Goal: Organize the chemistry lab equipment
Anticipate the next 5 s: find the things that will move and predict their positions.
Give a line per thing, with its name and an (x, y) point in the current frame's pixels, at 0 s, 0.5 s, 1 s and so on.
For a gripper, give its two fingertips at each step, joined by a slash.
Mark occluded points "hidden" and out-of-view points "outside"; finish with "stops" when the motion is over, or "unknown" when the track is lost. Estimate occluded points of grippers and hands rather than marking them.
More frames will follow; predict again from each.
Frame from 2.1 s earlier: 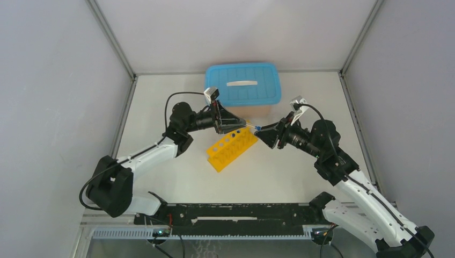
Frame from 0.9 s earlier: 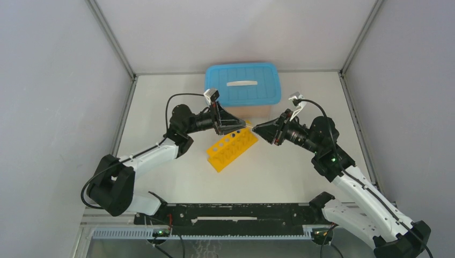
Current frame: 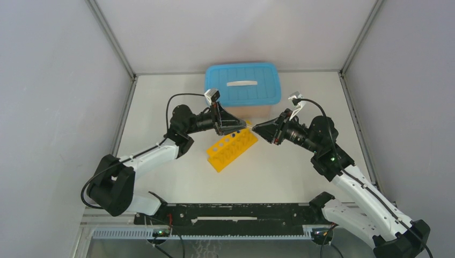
clear test tube with blue cap: (250, 127) (249, 128) (249, 128) (252, 123) (272, 113) (287, 119) hidden hidden (291, 120) (291, 123) (291, 126)
robot's left gripper: (247, 124)/(246, 123) (246, 125)/(246, 125) (247, 127)/(245, 121) (244, 132)/(245, 126) (232, 141)/(236, 136) (227, 144)/(233, 139) (227, 144)/(232, 139) stops
robot's right gripper: (253, 127)/(255, 126) (253, 127)/(254, 127) (253, 128)/(254, 127) (259, 124)/(259, 123) (277, 113)/(278, 113) (290, 117)/(291, 117) (292, 121)/(293, 121) (285, 117)/(286, 117) (291, 116)/(292, 116) (293, 123)/(294, 123) (292, 127)/(293, 127)

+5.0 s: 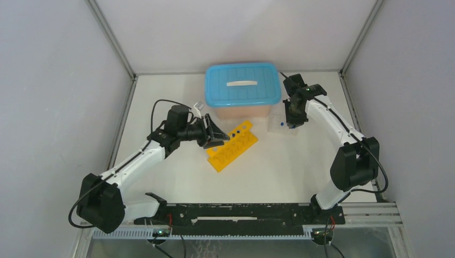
robot's left gripper: (224, 142)/(229, 138) (224, 142)/(228, 138) (223, 142)/(227, 138) (223, 138)/(228, 134) (224, 139)/(228, 134) (224, 139)/(228, 135) (224, 139)/(228, 135) (224, 138)/(228, 133) (224, 138)/(229, 133) (223, 136)/(228, 132) (218, 134)/(224, 130)
robot's right gripper: (292, 127)/(293, 127) (292, 124)/(293, 124) (291, 125)/(292, 125) (292, 124)/(293, 124) (292, 124)/(293, 124) (292, 124)/(293, 124) (291, 125)/(292, 125) (290, 126)/(292, 126) (289, 126)/(293, 126) (288, 124)/(293, 124) (286, 116)/(293, 116)

